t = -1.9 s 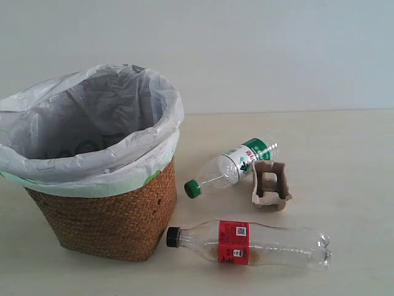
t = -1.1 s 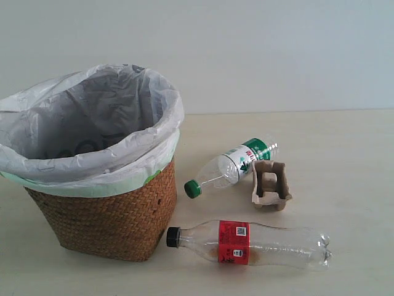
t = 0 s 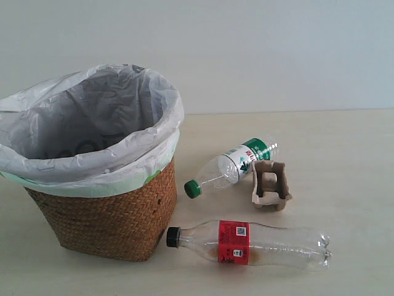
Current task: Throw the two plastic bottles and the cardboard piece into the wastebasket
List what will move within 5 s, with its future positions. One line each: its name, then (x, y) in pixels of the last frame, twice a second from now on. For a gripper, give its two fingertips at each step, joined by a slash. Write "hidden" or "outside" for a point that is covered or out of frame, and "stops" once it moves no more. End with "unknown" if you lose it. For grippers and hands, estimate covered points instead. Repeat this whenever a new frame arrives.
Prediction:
robot's right gripper: outside outside outside outside outside (320, 120)/(359, 98) (288, 226)/(300, 188) (257, 239)/(259, 197) (254, 249)/(256, 209) (256, 255)/(256, 215) (259, 275)/(260, 227)

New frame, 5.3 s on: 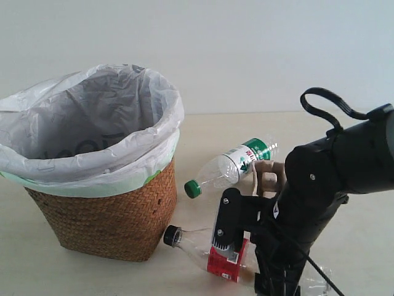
clear bottle with red label: (247, 263) (246, 263) (245, 265) (256, 250) (293, 166) (303, 60) (264, 22) (220, 38) (136, 111) (88, 156) (92, 159)
robot's right gripper: outside/(265, 251) (259, 293)/(262, 260) outside/(263, 271) outside/(278, 270) (279, 204)/(299, 182) (330, 50)/(367, 32) outside (330, 26)/(367, 11) outside (193, 1)/(238, 15) (289, 144)/(326, 127)

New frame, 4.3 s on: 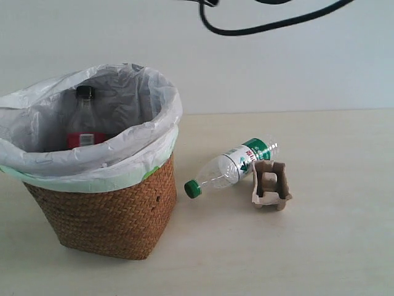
clear bottle with red label: (86, 154) (90, 158) (94, 161) stops
brown molded cardboard piece: (270, 184) (270, 184) (270, 184) (270, 184) (270, 184) (277, 187) (247, 147) (209, 96) (171, 44) (261, 57) (184, 95)
robot's right gripper: outside (283, 77)/(327, 65) (267, 162)/(307, 154) (253, 174)/(294, 172) (248, 181)/(287, 181) (262, 189)/(278, 188) (290, 141)/(309, 138) (259, 98)/(279, 101) (155, 37)/(177, 44) (248, 58)/(268, 60) outside

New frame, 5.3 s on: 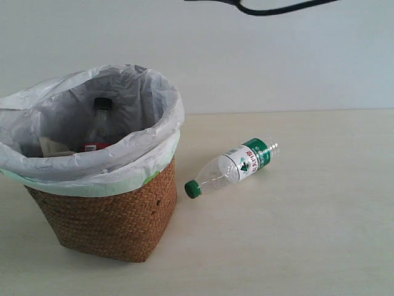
clear bottle with green cap: (233, 166) (233, 166) (234, 168) (236, 171) (259, 184) (262, 184) (259, 107) (223, 46) (135, 9) (245, 16) (178, 39)
robot's right gripper: outside (248, 68)/(295, 70) (238, 126)/(276, 131) (234, 151)/(269, 159) (245, 168)/(273, 171) (245, 166)/(273, 166) (236, 68)/(267, 69) outside outside outside outside

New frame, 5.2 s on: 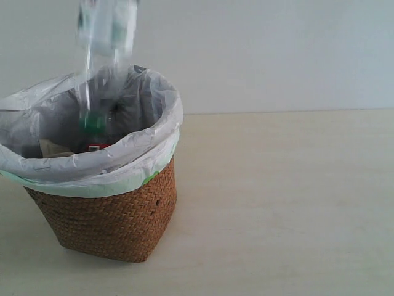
clear bottle with green cap: (103, 52) (106, 154) stops
robot's right gripper: outside outside (279, 73)/(314, 65) (290, 92)/(290, 92) (362, 60)/(362, 60) outside outside outside outside outside outside

